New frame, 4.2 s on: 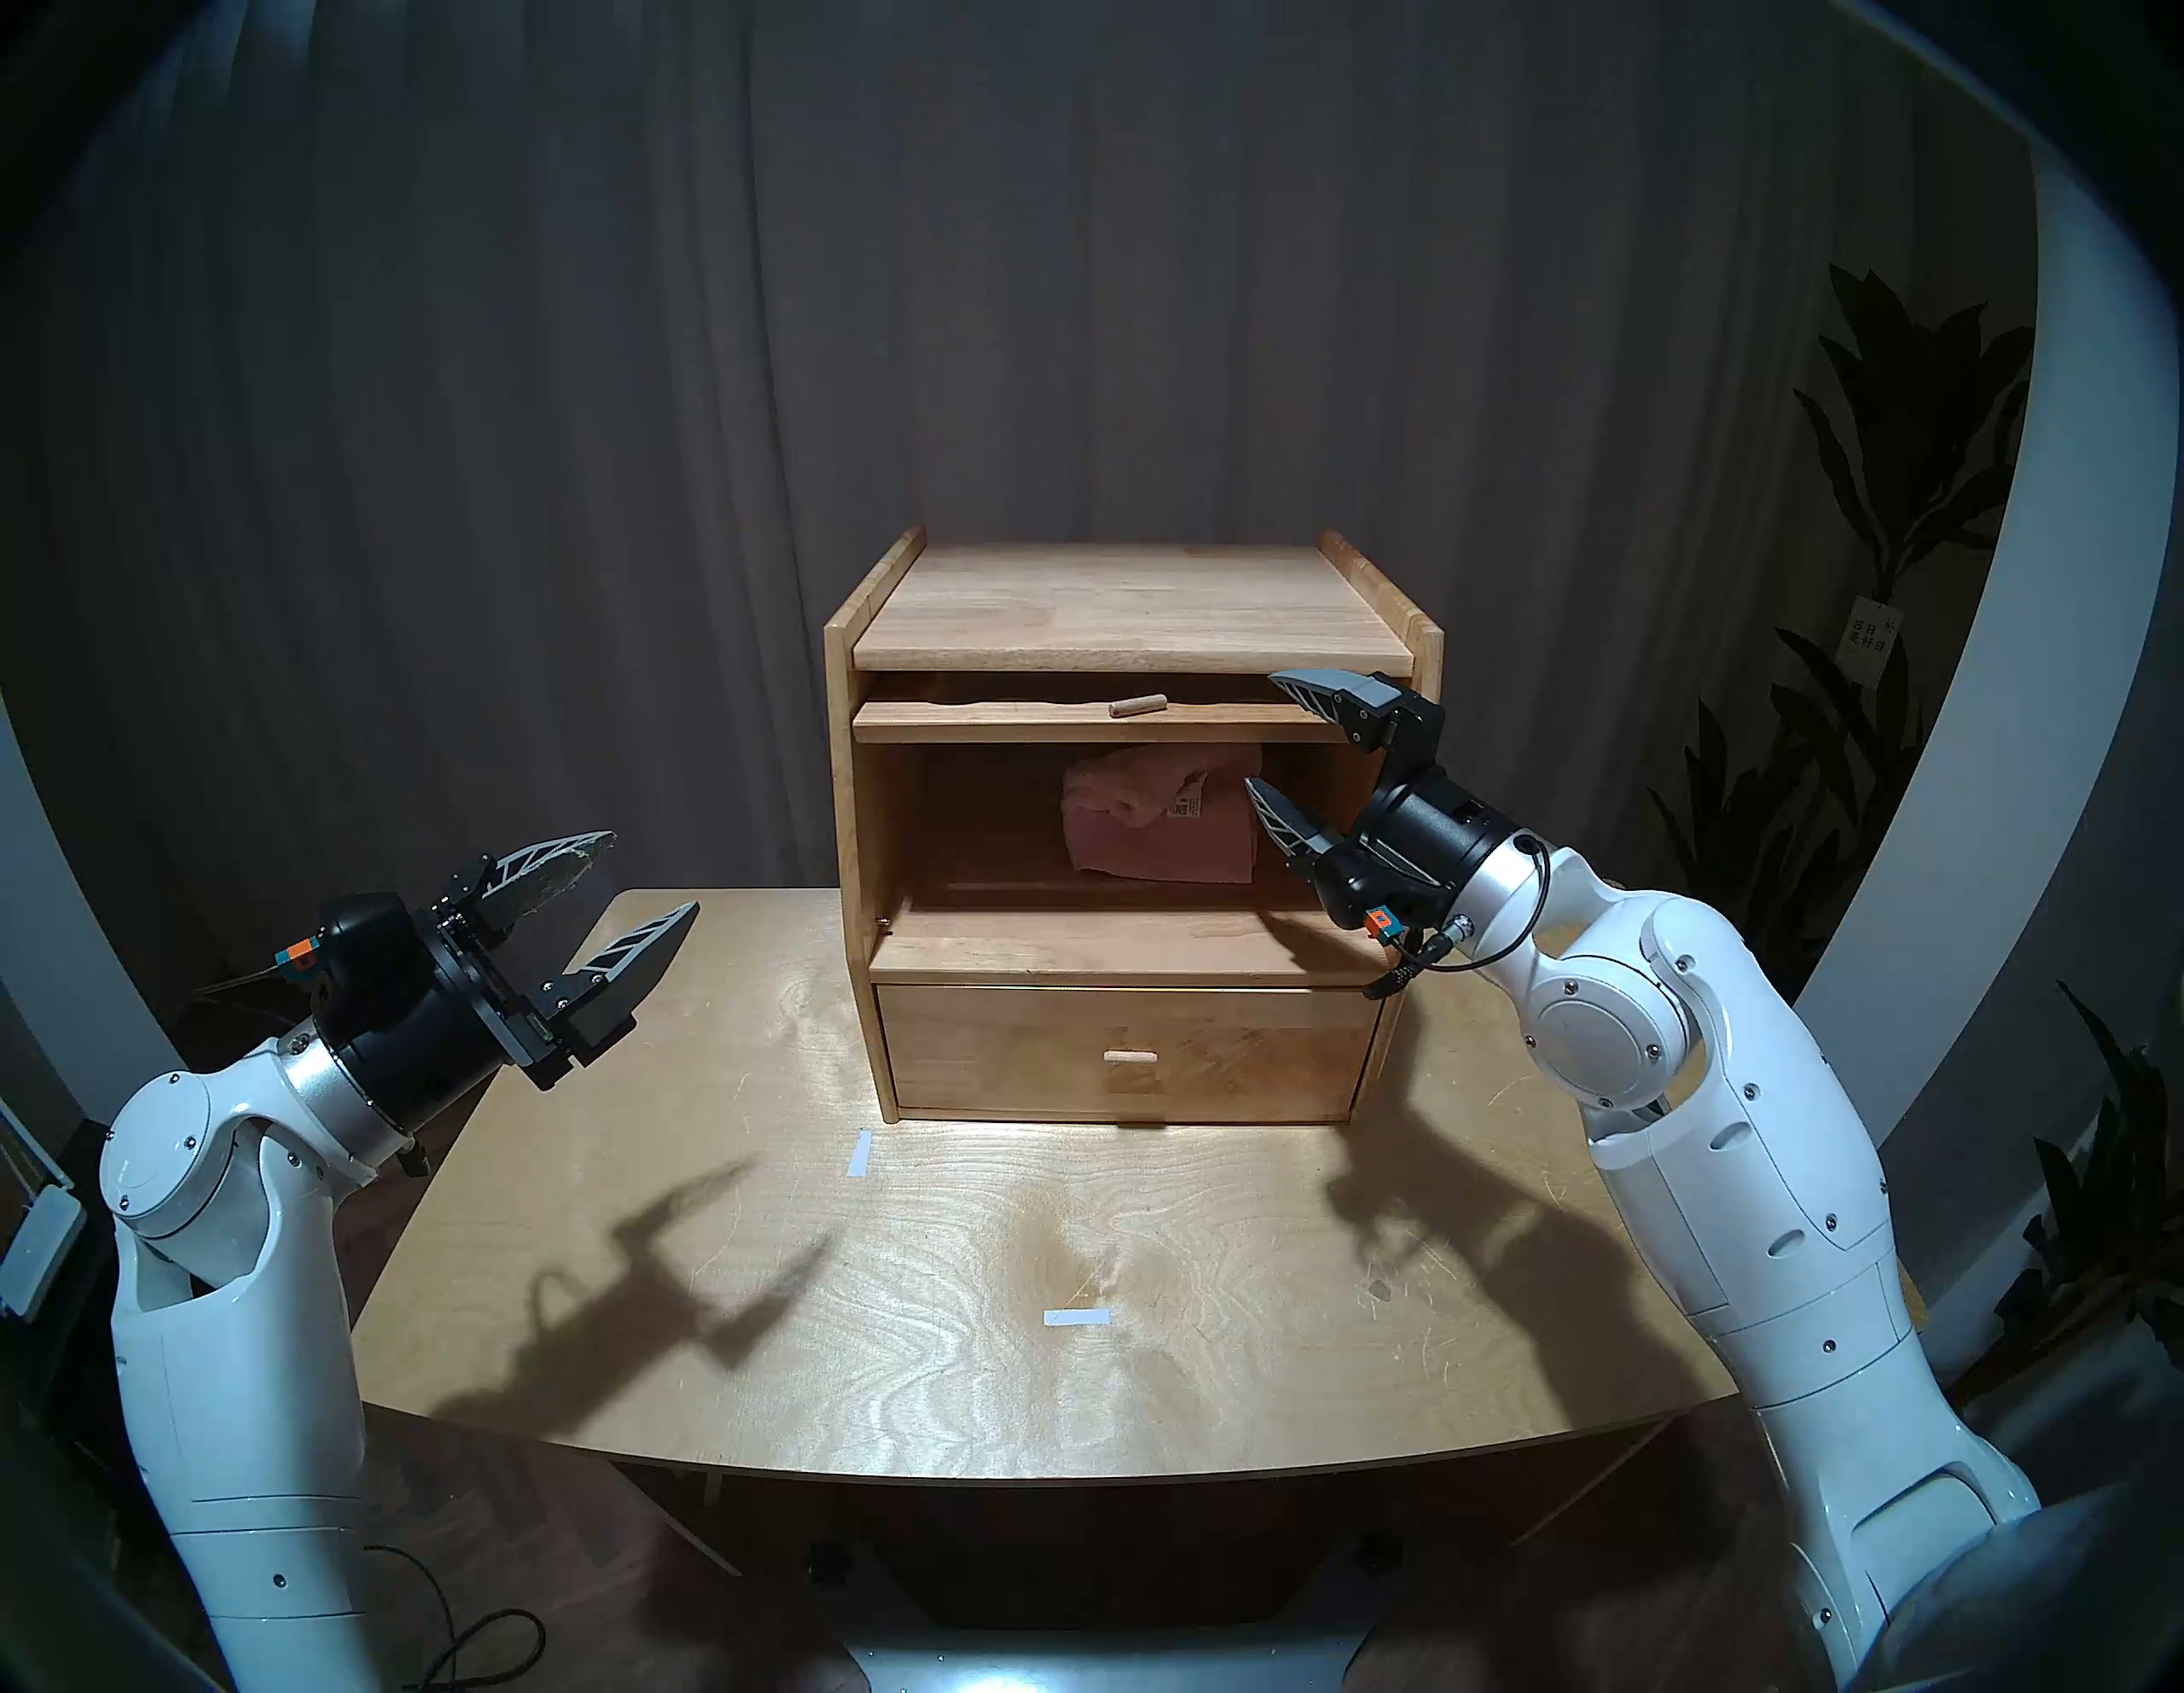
wooden cabinet door with ribbed window: (1133, 693) (1133, 693) (1133, 693) (1133, 693) (1133, 694) (1133, 699) (1133, 714) (1133, 735) (1133, 750) (1138, 765) (1145, 805)
robot's right gripper: (1275, 683)/(1254, 779) (1238, 680)/(1217, 769) (1246, 682)/(1228, 772) (1212, 714)/(1206, 810) (1230, 696)/(1218, 791) (1222, 695)/(1218, 719) (1233, 724)/(1228, 748) (1245, 760)/(1239, 784) (1225, 771)/(1218, 795) (1259, 789)/(1251, 813) (1275, 822)/(1268, 843)

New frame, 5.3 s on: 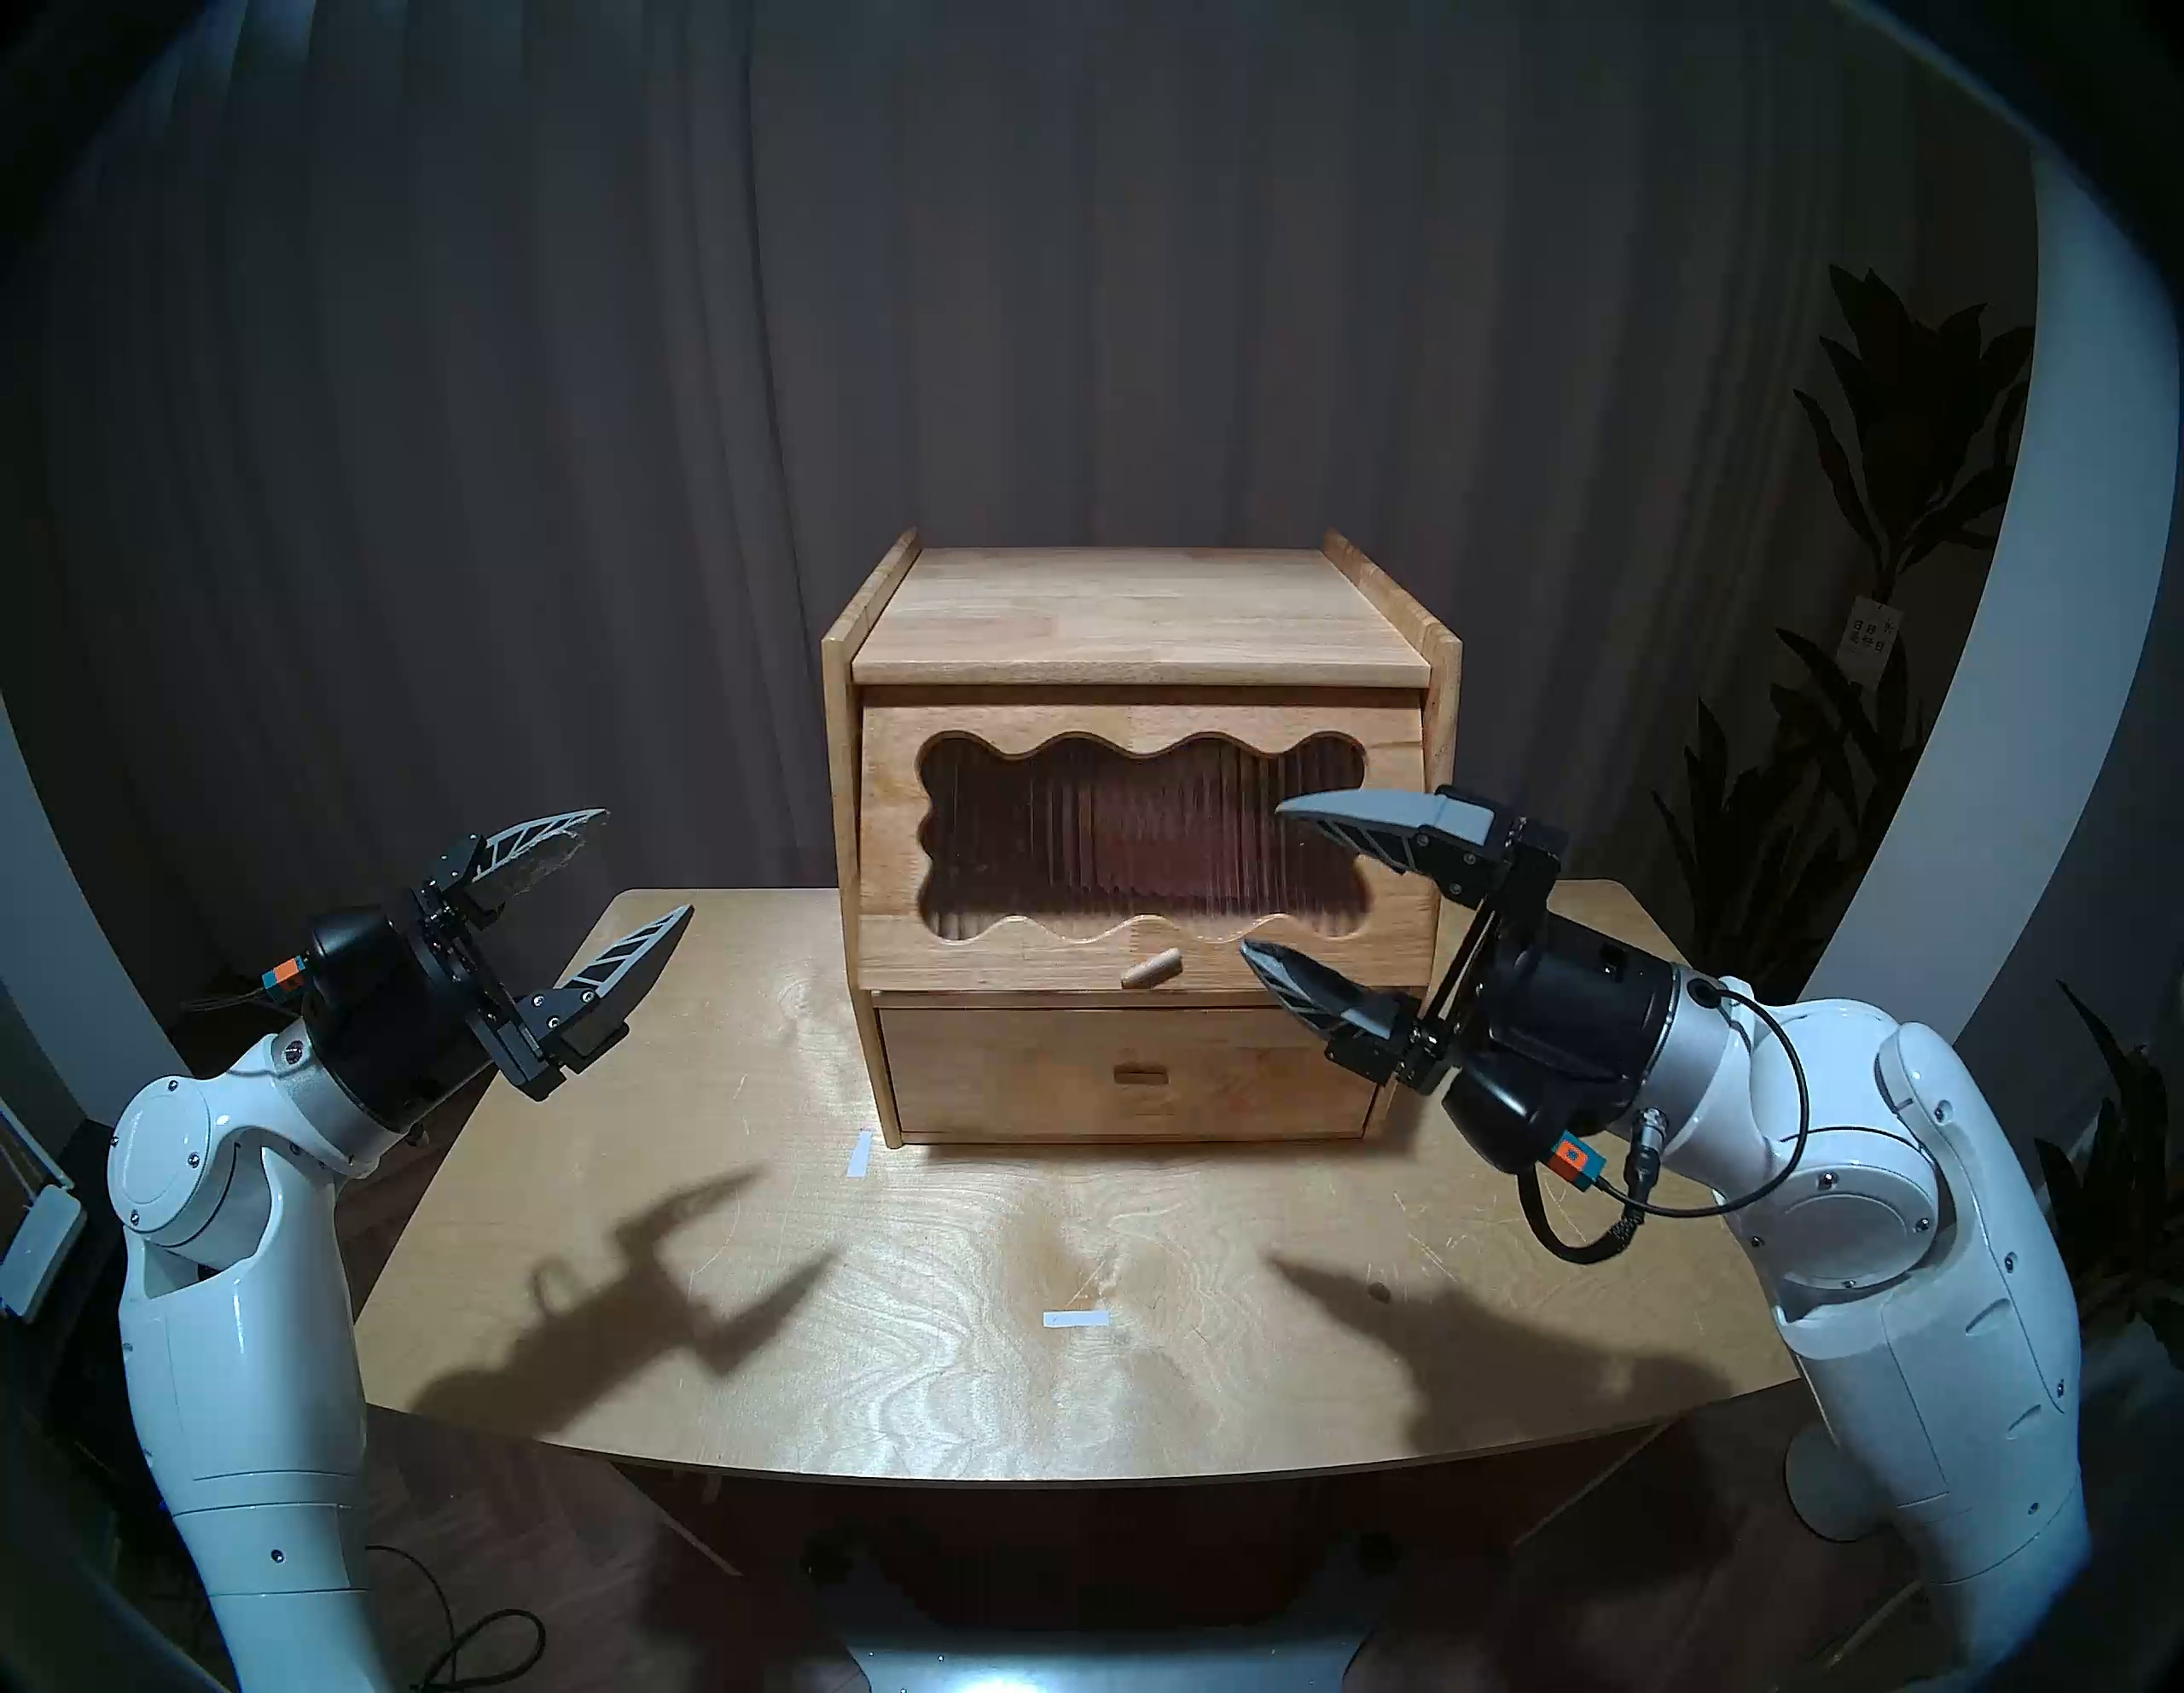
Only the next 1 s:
robot's right gripper: (1283, 819)/(1248, 946) (1404, 789)/(1347, 931) (1816, 643)/(1689, 724)

